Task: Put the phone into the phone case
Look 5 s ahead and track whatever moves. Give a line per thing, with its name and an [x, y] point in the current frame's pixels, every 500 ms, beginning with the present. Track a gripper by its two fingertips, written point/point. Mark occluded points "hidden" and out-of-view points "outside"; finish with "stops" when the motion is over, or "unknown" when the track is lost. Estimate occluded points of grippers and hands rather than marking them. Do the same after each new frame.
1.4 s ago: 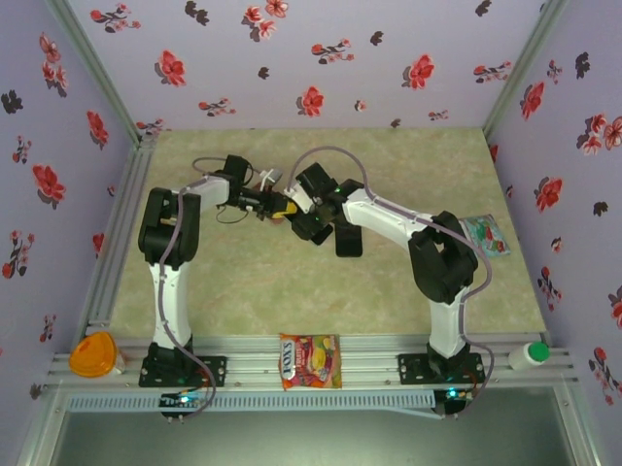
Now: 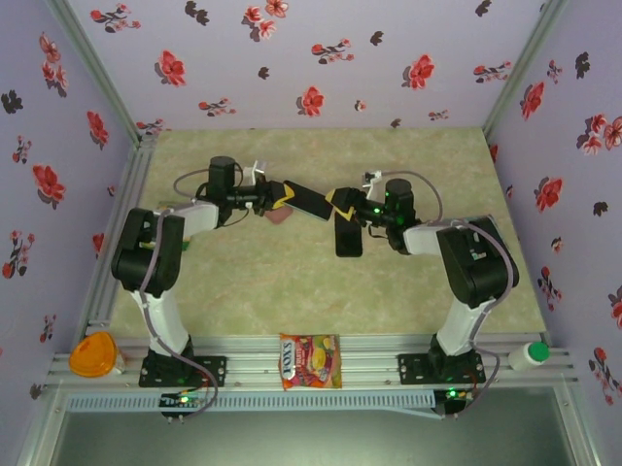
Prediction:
robot's left gripper: [293, 196]/[293, 194] [294, 195]/[294, 193] [300, 196]/[300, 195] [302, 197]/[303, 195] [302, 196]/[303, 194] [301, 197]/[304, 191] [298, 197]/[301, 189] [272, 191]/[276, 184] [246, 171]/[253, 165] [246, 180]/[253, 175] [249, 181]/[257, 176]
robot's right gripper: [327, 197]/[334, 206] [328, 200]/[333, 208] [327, 203]/[332, 209] [328, 206]/[332, 211] [330, 205]/[333, 207] [332, 200]/[332, 201] [331, 201]/[332, 201] [332, 197]/[333, 198] [333, 195]/[334, 196] stops

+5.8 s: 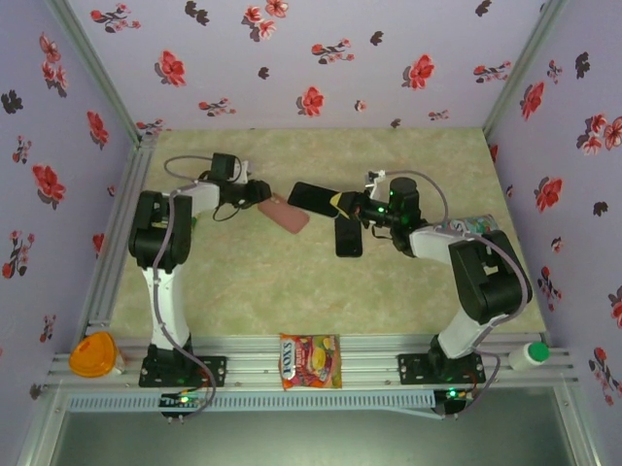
black phone: [316, 200] [315, 211] [309, 213] [308, 217] [307, 219] [306, 219] [304, 218] [301, 216] [299, 216] stops
pink phone case: [284, 213] [294, 220] stops
robot's left gripper: [263, 199]/[272, 195] [273, 212]/[281, 208] [264, 210]/[272, 205] [265, 208]/[272, 202] [266, 208]/[273, 202] [267, 207]/[275, 202] [272, 207]/[280, 202] [273, 207]/[281, 202] [274, 207]/[281, 202] [274, 210]/[282, 205] [272, 217]/[280, 212]
robot's right gripper: [333, 201]/[333, 202] [334, 214]/[334, 215] [324, 213]/[325, 214] [322, 216]/[323, 218] [321, 218]/[322, 219] [319, 219]/[320, 220] [318, 217]/[319, 218] [315, 216]/[316, 217] stops

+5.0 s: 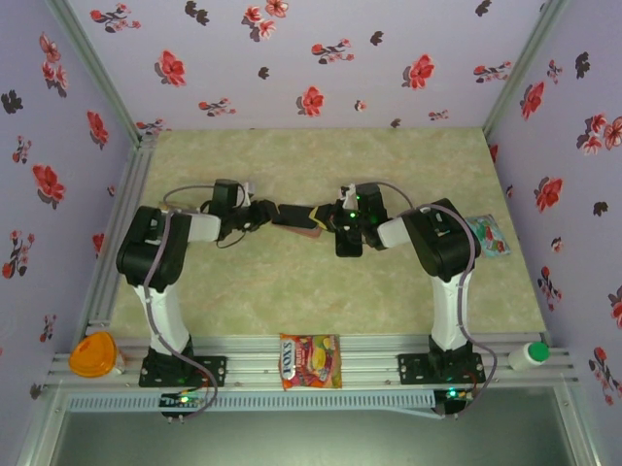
robot's left gripper: [272, 217]/[280, 212] [272, 220]/[279, 215] [272, 220]/[279, 215] [272, 220]/[279, 214] [272, 220]/[279, 215] [275, 222]/[282, 216] [276, 223]/[283, 217] [275, 224]/[282, 219] [270, 225]/[277, 219] [262, 225]/[269, 219] [262, 227]/[268, 221]
robot's right gripper: [311, 216]/[312, 218] [311, 218]/[312, 219] [311, 217]/[312, 219] [308, 218]/[314, 224] [305, 218]/[315, 225] [307, 221]/[321, 228] [308, 226]/[325, 232] [305, 229]/[326, 234] [299, 229]/[322, 234] stops

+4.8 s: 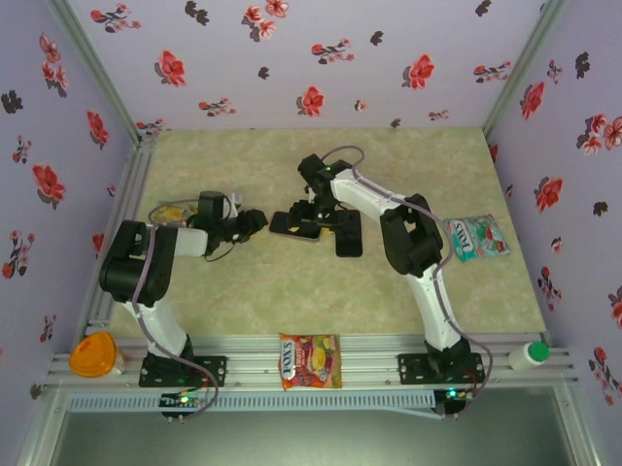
robot's left gripper: [262, 226]/[268, 220] [261, 228]/[268, 222] [260, 218]/[268, 212] [261, 204]/[269, 199] [267, 213]/[274, 208] stops
robot's right gripper: [295, 230]/[321, 233] [299, 236]/[325, 238] [307, 233]/[327, 235] [322, 224]/[322, 224] [320, 228]/[321, 229] stops

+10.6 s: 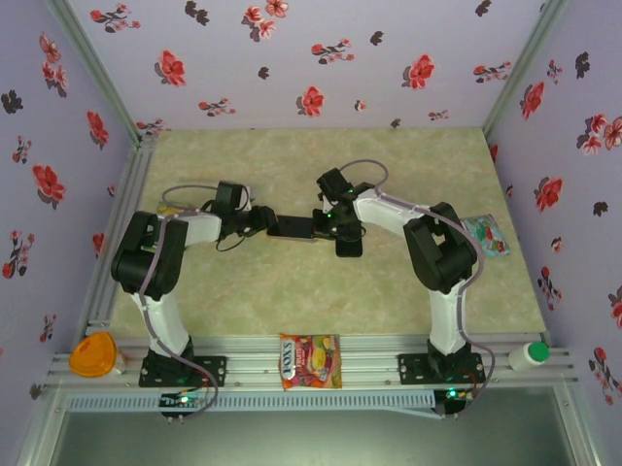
robot's right gripper: [316, 237]/[317, 237] [315, 238]/[316, 238] [315, 238]/[316, 238] [315, 240]/[315, 240] [314, 241]/[314, 241] [313, 239]/[314, 239] [311, 242]/[312, 243] [314, 221]/[315, 221] [316, 214]/[317, 214] [318, 219]/[319, 219] [319, 220]/[319, 220]

